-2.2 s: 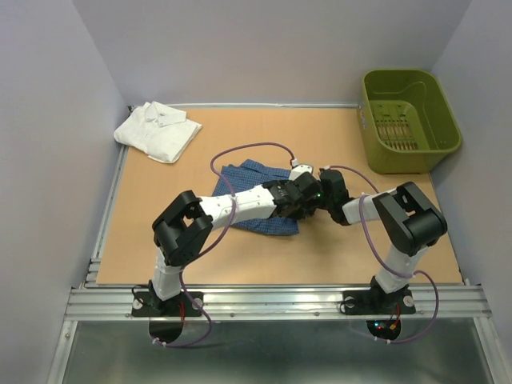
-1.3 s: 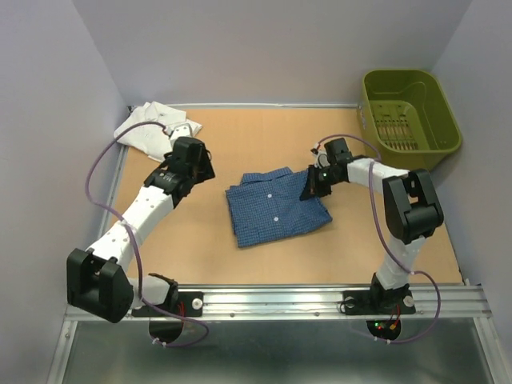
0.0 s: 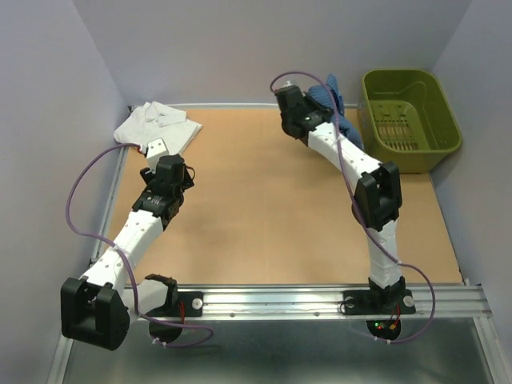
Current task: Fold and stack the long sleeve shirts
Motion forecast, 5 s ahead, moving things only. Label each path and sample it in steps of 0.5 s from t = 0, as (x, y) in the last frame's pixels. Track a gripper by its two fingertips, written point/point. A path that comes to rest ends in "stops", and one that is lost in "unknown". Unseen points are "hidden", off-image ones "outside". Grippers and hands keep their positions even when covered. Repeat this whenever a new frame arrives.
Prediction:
blue checked shirt: (336, 118) (292, 166) (275, 177) (272, 180) (271, 180) (270, 180) (266, 180) (263, 181) stops
white collared shirt: (158, 132) (158, 132) (158, 132) (158, 132) (158, 132) (158, 132) (158, 132) (158, 132) (160, 133) (165, 134) (169, 136)
robot's left gripper: (163, 184)/(182, 176) (155, 182)/(174, 172) (151, 181)/(169, 170) (168, 165)/(185, 154) (228, 185)/(235, 182) (240, 196)/(241, 195) (196, 163)/(215, 155) (161, 147)/(172, 141) (171, 155)/(180, 150) (196, 150)/(207, 140) (208, 154)/(224, 140)
robot's right gripper: (334, 110)/(334, 110) (274, 179)/(274, 179) (252, 207)/(254, 191) (241, 203)/(254, 186) (268, 205)/(276, 201) (268, 228)/(275, 225) (260, 218)/(277, 211) (262, 215)/(279, 207) (266, 223)/(283, 214) (272, 220)/(289, 211) (306, 173)/(322, 175)

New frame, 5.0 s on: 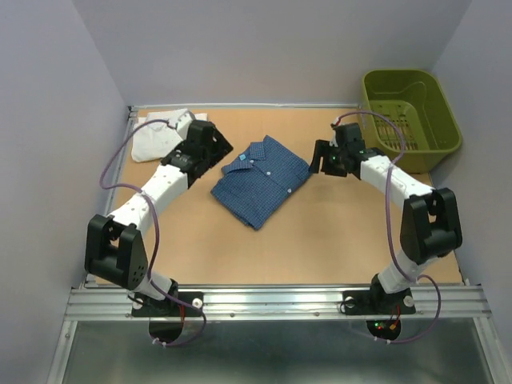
robot's left gripper: (212, 160)/(228, 147) (224, 203)/(236, 195) (213, 179)/(220, 174) (200, 176)/(217, 162) (244, 220)/(259, 202) (255, 215)/(265, 198) (237, 208)/(244, 194) (220, 197)/(231, 185) (219, 197)/(231, 182) (228, 213)/(238, 195) (239, 210)/(247, 192)
robot's right gripper: (307, 170)/(324, 172) (302, 169)/(312, 172) (303, 197)/(304, 198) (290, 208)/(304, 214) (299, 201)/(318, 208) (298, 203)/(316, 209) (279, 214)/(297, 208) (265, 222)/(279, 205) (269, 214)/(271, 211) (267, 212)/(267, 212) (260, 214)/(260, 214)

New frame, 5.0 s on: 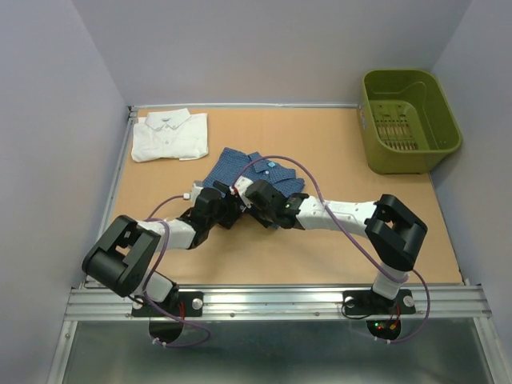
blue checked shirt: (254, 185) (254, 186) (255, 186) (254, 167) (244, 148) (234, 128) (178, 120) (187, 135) (188, 138) (184, 138) (170, 142)
robot's left gripper: (239, 211)/(247, 192) (243, 201)/(248, 187) (245, 196)/(246, 194) (242, 171)/(244, 170) (226, 145)/(228, 145) (219, 125)/(222, 125) (177, 119)/(178, 117) (181, 135)/(183, 131) (152, 144)/(159, 128) (147, 152)/(154, 140) (134, 133)/(135, 131)
robot's right gripper: (260, 214)/(260, 214) (257, 216)/(257, 216) (254, 213)/(271, 197) (278, 207)/(302, 193) (281, 204)/(305, 190) (281, 206)/(305, 191) (281, 206)/(305, 192) (282, 208)/(307, 193) (282, 209)/(306, 194) (282, 211)/(306, 196) (281, 214)/(304, 199)

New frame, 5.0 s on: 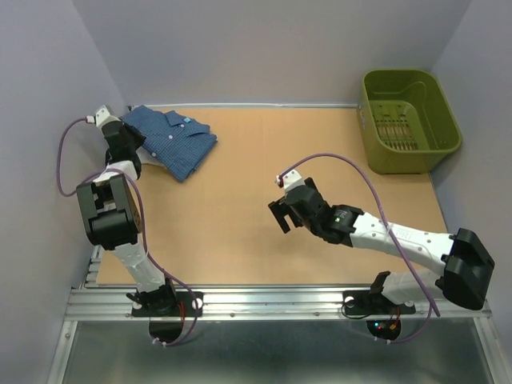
blue checked shirt: (170, 142) (169, 146) (164, 144) (159, 142) (159, 142) (162, 139) (173, 138) (184, 136) (186, 136) (183, 137) (180, 138)
white collared shirt: (164, 142) (164, 142) (160, 142) (157, 143) (157, 143) (159, 142) (166, 141) (173, 140) hidden hidden (174, 140)
robot's left gripper: (135, 133)/(137, 132) (118, 166)/(132, 150) (139, 136)/(161, 124) (193, 142)/(214, 148) (193, 144)/(208, 152) (203, 133)/(203, 133) (201, 113)/(217, 115) (180, 109)/(201, 102) (152, 161)/(161, 152) (142, 164)/(153, 151) (131, 144)/(154, 127)
robot's right gripper: (281, 214)/(304, 199) (280, 217)/(302, 202) (280, 218)/(302, 202) (282, 218)/(304, 202) (283, 220)/(306, 204) (283, 220)/(306, 205) (283, 220)/(306, 205) (282, 221)/(305, 206) (282, 222)/(305, 207) (282, 221)/(305, 207) (297, 202)/(324, 196)

